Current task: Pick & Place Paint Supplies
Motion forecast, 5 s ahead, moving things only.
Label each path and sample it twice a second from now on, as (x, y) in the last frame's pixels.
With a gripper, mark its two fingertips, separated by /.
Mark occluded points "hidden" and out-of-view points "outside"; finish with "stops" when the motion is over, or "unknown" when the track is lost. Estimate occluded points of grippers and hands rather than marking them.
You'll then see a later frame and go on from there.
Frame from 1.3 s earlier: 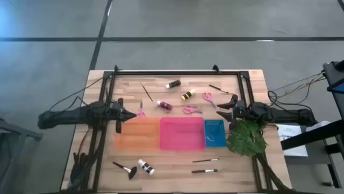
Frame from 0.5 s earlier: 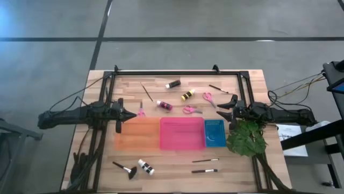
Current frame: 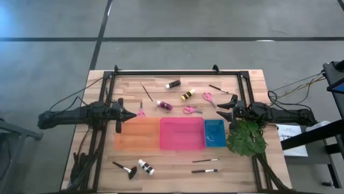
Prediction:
robot's left gripper: (136, 116)/(136, 116) (136, 116)/(136, 116) (136, 116)/(136, 116) (136, 116)/(136, 116) (136, 116)/(136, 116) (136, 116)/(136, 116) (137, 113)/(137, 113) (131, 103)/(131, 103) (108, 88)/(108, 88) (110, 81)/(110, 83) (118, 78)/(121, 86)
robot's right gripper: (216, 112)/(217, 106) (216, 112)/(217, 106) (216, 112)/(217, 106) (216, 112)/(217, 106) (217, 109)/(217, 105) (220, 98)/(220, 98) (225, 98)/(223, 96) (228, 97)/(225, 95) (231, 95)/(228, 93) (231, 90)/(230, 87) (222, 90)/(224, 87)

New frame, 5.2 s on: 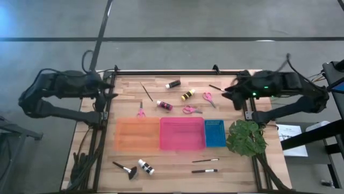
robot's left gripper: (115, 88)/(118, 96) (126, 92)/(129, 100) (131, 87)/(132, 95) (131, 86)/(133, 94) stops
robot's right gripper: (221, 95)/(224, 91) (208, 91)/(212, 87) (211, 94)/(216, 91) (206, 101)/(210, 98) (202, 100)/(206, 97) (201, 102)/(205, 98) (201, 101)/(204, 97) (201, 101)/(203, 99) (203, 102)/(203, 102) (202, 100)/(202, 100) (200, 101)/(200, 101)

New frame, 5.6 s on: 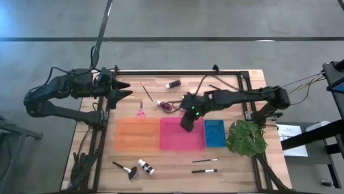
pink-handled scissors: hidden (187, 131) (183, 135) (178, 138) stops
robot's right gripper: (181, 121)/(181, 121) (181, 133)/(181, 133) (179, 134)/(179, 133) (178, 123)/(180, 118) (188, 101)/(189, 99) (186, 107)/(187, 106) (185, 111)/(186, 110) (186, 107)/(187, 106) (190, 107)/(190, 106) stops

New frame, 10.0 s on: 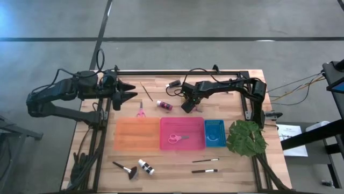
pink-handled scissors: (192, 109) (192, 108) (192, 105) (191, 121) (189, 134) (187, 137) stops
robot's left gripper: (136, 87)/(138, 94) (136, 86)/(138, 92) (136, 86)/(138, 92) (136, 86)/(138, 92) (136, 86)/(138, 92) (136, 86)/(138, 93) (133, 96)/(137, 101) (132, 109)/(139, 112) (136, 110)/(143, 112) (139, 112)/(142, 113) (139, 115)/(142, 116)
robot's right gripper: (191, 105)/(193, 103) (192, 105)/(192, 105) (188, 100)/(188, 100) (184, 122)/(184, 122) (184, 130)/(184, 130) (183, 131)/(184, 129) (179, 129)/(182, 125) (179, 120)/(182, 117) stops

